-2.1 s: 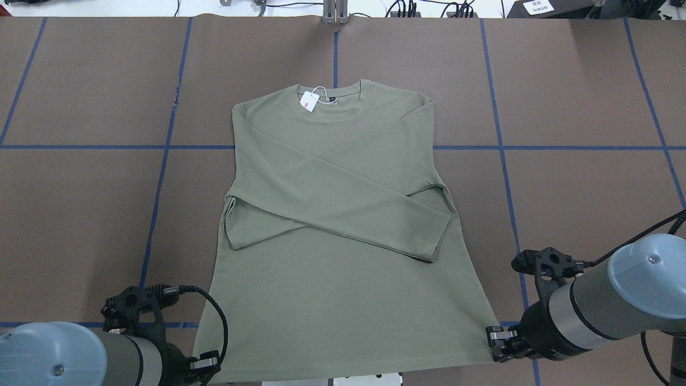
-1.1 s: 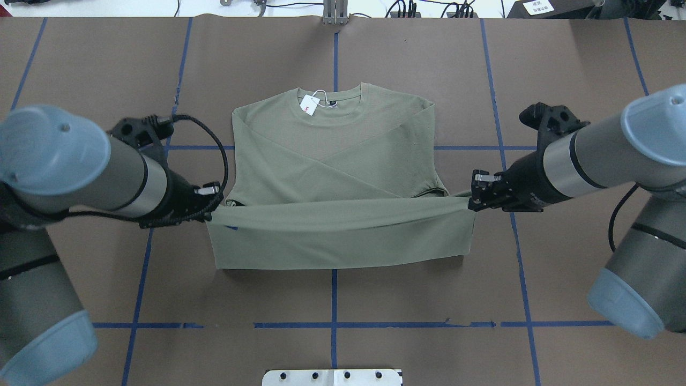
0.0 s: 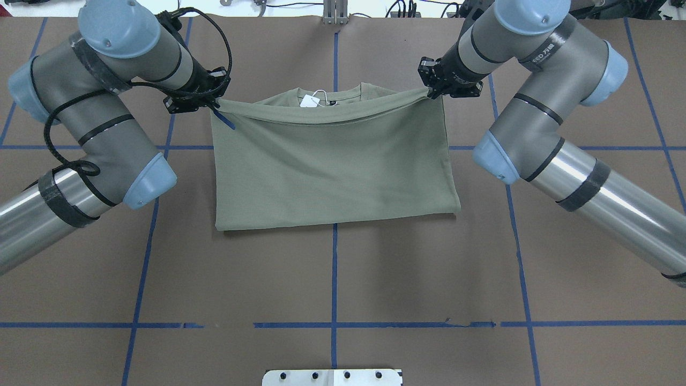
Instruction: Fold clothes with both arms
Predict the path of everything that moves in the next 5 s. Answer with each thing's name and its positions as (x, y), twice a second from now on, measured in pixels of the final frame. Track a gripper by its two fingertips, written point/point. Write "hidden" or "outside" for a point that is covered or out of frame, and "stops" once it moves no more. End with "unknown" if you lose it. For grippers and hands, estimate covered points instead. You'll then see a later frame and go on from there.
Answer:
robot's left gripper: (215, 105)/(216, 105) (218, 107)/(219, 106) (221, 108)/(223, 108) (228, 107)/(230, 106) (225, 103)/(226, 103) (223, 100)/(224, 99) (225, 100)/(227, 99) (210, 107)/(239, 90) (211, 105)/(243, 85) stops
robot's right gripper: (431, 94)/(432, 95) (425, 88)/(427, 88) (427, 85)/(429, 85) (434, 85)/(436, 85) (431, 86)/(432, 86) (428, 89)/(429, 90) (429, 90)/(431, 91) (417, 86)/(446, 97) (426, 139)/(461, 151) (439, 186)/(474, 195) (435, 195)/(460, 200)

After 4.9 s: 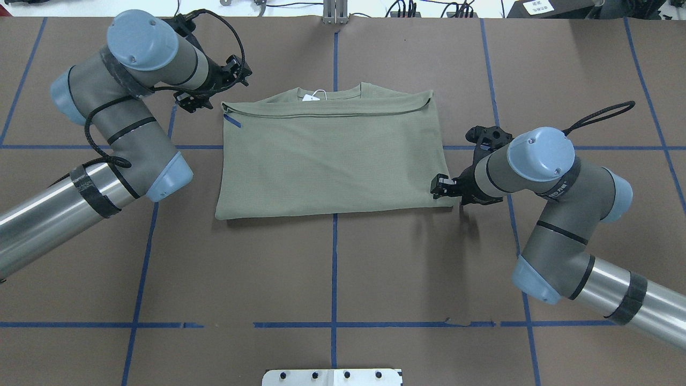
olive green long-sleeve shirt: (334, 153) (334, 153) (361, 185) (391, 220) (413, 251) (417, 262) (417, 262) (417, 262) (418, 262) (417, 262) (396, 246)
robot's left gripper: (212, 104)/(244, 84) (212, 104)/(245, 83) (213, 104)/(246, 84) (212, 111)/(245, 91) (216, 118)/(249, 97) (229, 131)/(262, 111) (265, 216)/(301, 196) (273, 251)/(308, 230) (278, 247)/(301, 233) (285, 232)/(288, 230) (269, 184)/(272, 182)
robot's right gripper: (434, 194)/(464, 201) (447, 199)/(448, 200) (460, 223)/(461, 223) (488, 309)/(489, 309) (488, 380)/(490, 380) (475, 385)/(491, 385) (450, 292)/(492, 299) (455, 255)/(496, 264) (455, 253)/(496, 263) (454, 250)/(495, 260) (449, 245)/(490, 255)

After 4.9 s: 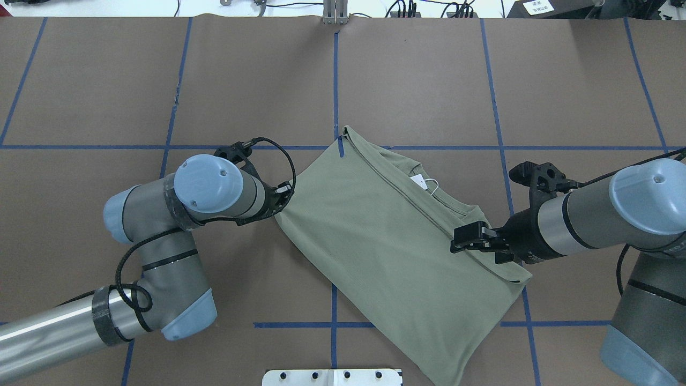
olive green long-sleeve shirt: (402, 252) (368, 219) (359, 197) (355, 185) stops
robot's left gripper: (271, 195)/(274, 193) (274, 138)/(277, 136) (290, 97)/(293, 96) (303, 81)/(308, 80) (290, 76)/(319, 67) (259, 88)/(294, 81) (223, 110)/(263, 103) (220, 129)/(263, 123) (223, 140)/(266, 134) stops
robot's right gripper: (451, 246)/(491, 256) (441, 238)/(482, 248) (436, 235)/(476, 244) (435, 234)/(475, 244) (438, 230)/(478, 239) (432, 226)/(475, 234) (399, 243)/(443, 241) (390, 258)/(431, 250) (392, 268)/(432, 259) (399, 271)/(439, 261) (409, 268)/(448, 257)

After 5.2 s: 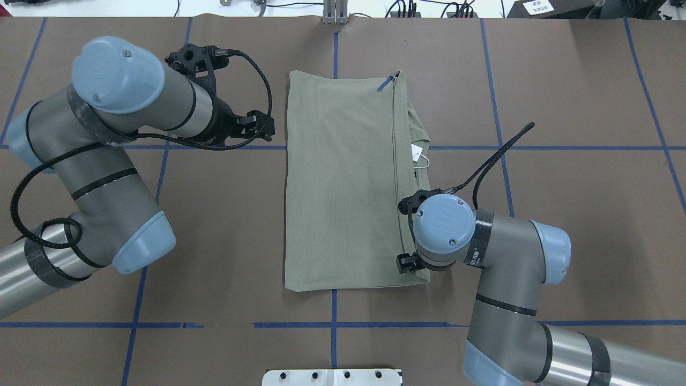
robot's right gripper: (413, 267)/(453, 256) (439, 259)/(479, 248) (424, 248)/(464, 237) (397, 242)/(436, 231) (404, 251)/(443, 240) (412, 255)/(451, 244) (418, 248)/(457, 238) (430, 244)/(469, 234) (446, 231)/(485, 221) (458, 222)/(497, 211) (434, 190)/(474, 179)

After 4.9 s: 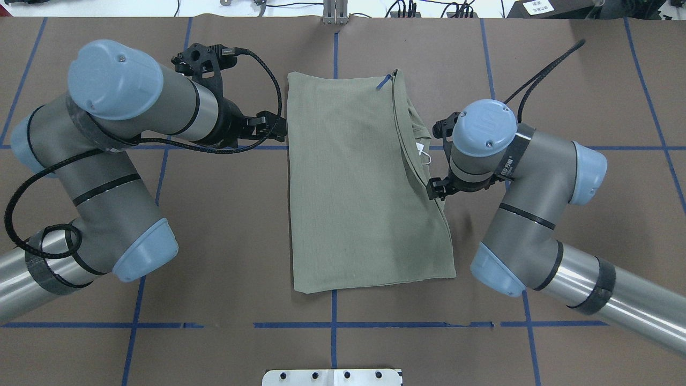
robot's left gripper: (239, 142)/(281, 136) (238, 140)/(281, 135) (239, 140)/(281, 135) (240, 140)/(282, 134) (242, 138)/(285, 133) (246, 144)/(288, 137) (266, 207)/(307, 194) (272, 262)/(311, 245) (279, 294)/(318, 274) (288, 294)/(324, 275) (295, 292)/(326, 275)
robot's right gripper: (443, 197)/(483, 187) (411, 175)/(448, 164) (407, 169)/(443, 158) (418, 164)/(454, 153) (451, 155)/(487, 144) (450, 142)/(486, 132) (444, 150)/(483, 142) (439, 172)/(480, 168) (440, 177)/(481, 175) stops

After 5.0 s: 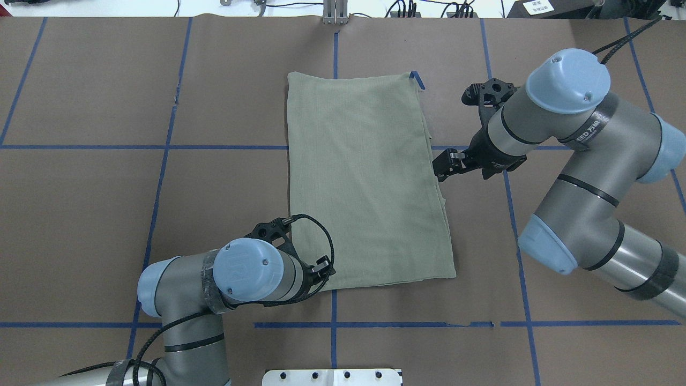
robot's left gripper: (295, 292)/(325, 276) (299, 285)/(321, 273) (298, 283)/(319, 272) (308, 278)/(310, 277) stops
robot's right gripper: (440, 178)/(481, 175) (440, 178)/(481, 175) (440, 178)/(481, 175) (439, 179)/(480, 177) (414, 207)/(456, 215) (400, 237)/(440, 255) (406, 252)/(442, 275) (412, 266)/(449, 288) (412, 269)/(446, 289) (423, 278)/(429, 282) (420, 272)/(422, 273)

